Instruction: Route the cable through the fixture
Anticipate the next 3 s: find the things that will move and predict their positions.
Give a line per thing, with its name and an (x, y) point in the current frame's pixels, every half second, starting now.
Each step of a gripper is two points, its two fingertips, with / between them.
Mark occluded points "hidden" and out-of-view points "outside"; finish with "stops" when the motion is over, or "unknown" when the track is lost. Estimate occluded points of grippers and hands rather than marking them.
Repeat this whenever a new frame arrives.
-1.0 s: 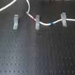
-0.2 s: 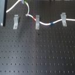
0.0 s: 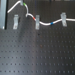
white cable with colored bands: (34, 19) (35, 19) (35, 19) (35, 19) (35, 19) (35, 20) (36, 21)
robot gripper: (22, 5)/(22, 3) (17, 11)/(18, 9) (15, 12)/(16, 10) (16, 15)/(16, 13) (14, 16)/(14, 14) (11, 18)/(11, 16) (8, 21)/(9, 19)

